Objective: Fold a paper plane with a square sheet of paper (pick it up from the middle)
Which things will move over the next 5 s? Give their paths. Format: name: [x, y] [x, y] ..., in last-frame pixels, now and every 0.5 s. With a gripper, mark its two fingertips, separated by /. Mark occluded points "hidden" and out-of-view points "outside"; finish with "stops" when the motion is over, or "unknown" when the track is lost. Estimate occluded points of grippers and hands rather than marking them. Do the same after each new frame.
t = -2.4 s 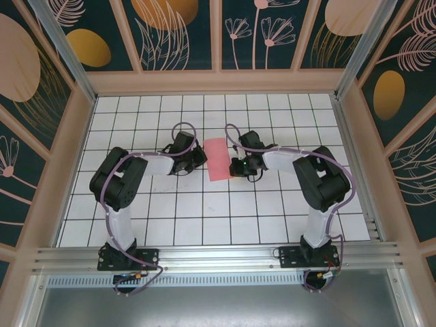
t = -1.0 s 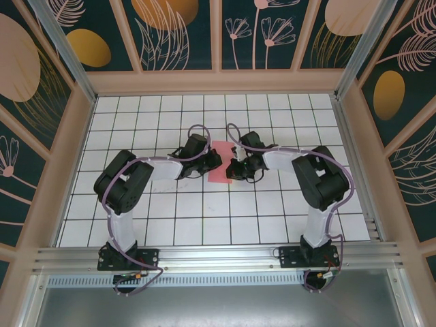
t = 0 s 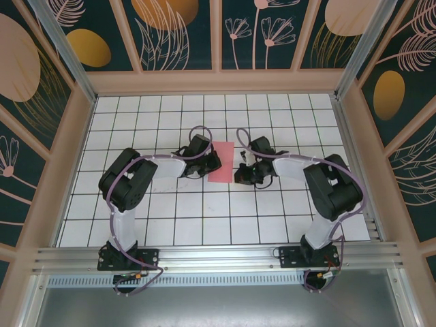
pink folded paper: [221, 161] [221, 161] [221, 161] [221, 161] [223, 160] [223, 160] [206, 137] [188, 126] [182, 134] [196, 143] [204, 149]
robot's left gripper: [218, 164]/[219, 164] [218, 158]/[220, 157] [215, 166]/[219, 163] [215, 169]/[221, 165] [220, 164]/[224, 161] [222, 162]/[222, 162] [214, 147]/[214, 147] [187, 130]/[187, 130] [193, 148]/[193, 148] [200, 154]/[204, 156] [207, 139]/[228, 141]
robot's right gripper: [235, 181]/[236, 181] [231, 160]/[235, 161] [230, 162]/[232, 162] [231, 162]/[232, 162] [233, 161]/[233, 162] [235, 161]/[240, 163] [254, 142]/[267, 148] [262, 141]/[279, 150] [268, 139]/[286, 149] [270, 140]/[287, 150] [263, 133]/[280, 143]

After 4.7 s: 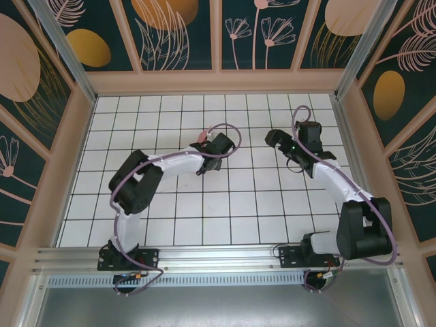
pink folded paper: [204, 146] [203, 151] [203, 153] [205, 156] [217, 168] [221, 168] [222, 166] [222, 166] [221, 164] stops
robot's left gripper: [202, 156]/[211, 159] [192, 136]/[215, 135] [154, 152]/[174, 141] [152, 157]/[172, 145] [158, 158]/[177, 147] [183, 153]/[196, 146] [206, 158]/[215, 154] [205, 161]/[214, 157] [206, 161]/[214, 157] [209, 162]/[213, 160] [210, 155]/[213, 154]
robot's right gripper: [270, 137]/[287, 148] [245, 137]/[261, 145] [199, 142]/[206, 143] [195, 153]/[202, 153] [207, 167]/[214, 164] [220, 158]/[232, 159] [232, 153]/[241, 158] [232, 155]/[235, 156] [225, 147]/[226, 147] [219, 142]/[222, 143] [232, 149]/[241, 155]

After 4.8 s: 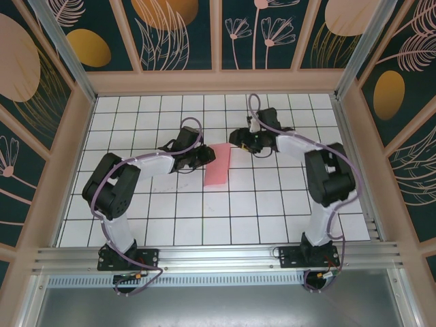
robot's right gripper: [229, 141]/[239, 146] [222, 176]/[231, 182] [224, 176]/[229, 181] [222, 177]/[224, 179] [224, 179]/[230, 185] [224, 182]/[224, 182] [229, 187]/[229, 187] [225, 182]/[226, 182] [220, 175]/[220, 176] [216, 174]/[217, 174] [214, 172]/[215, 172]

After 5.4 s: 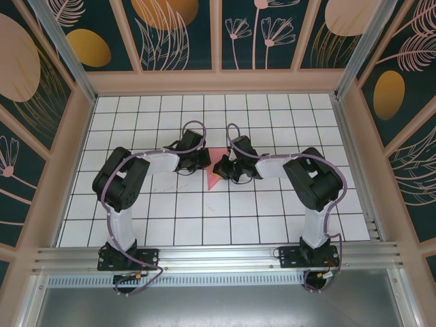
robot's left gripper: [207, 162]/[208, 161] [207, 162]/[208, 162] [207, 162]/[208, 162] [207, 162]/[208, 162] [207, 162]/[208, 162] [208, 162]/[208, 162] [208, 162]/[208, 162] [196, 153]/[199, 151] [195, 163]/[197, 161] [209, 172]/[209, 172] [212, 181]/[212, 181]

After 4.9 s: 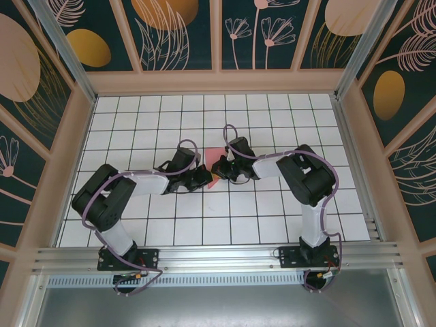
robot's right gripper: [212, 172]/[212, 172] [212, 172]/[212, 172] [212, 172]/[212, 172] [212, 172]/[212, 172] [213, 170]/[213, 170] [218, 173]/[218, 173] [219, 176]/[219, 176] [234, 160]/[234, 160] [221, 170]/[222, 171] stops

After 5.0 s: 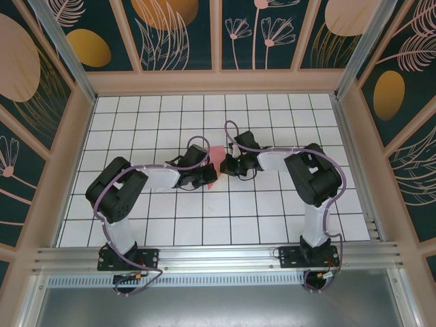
robot's left gripper: [215, 178]/[215, 178] [210, 187]/[211, 187] [211, 181]/[211, 181] [212, 181]/[213, 181] [212, 181]/[212, 181] [212, 181]/[212, 181] [213, 174]/[214, 173] [208, 167]/[208, 167] stops
robot's right gripper: [221, 171]/[222, 171] [222, 171]/[222, 171] [222, 171]/[222, 171] [221, 171]/[221, 171] [216, 174]/[216, 174] [227, 165]/[227, 165] [230, 152]/[233, 154] [227, 161]/[233, 165] [222, 166]/[227, 169] [221, 166]/[225, 169] [220, 164]/[223, 166]

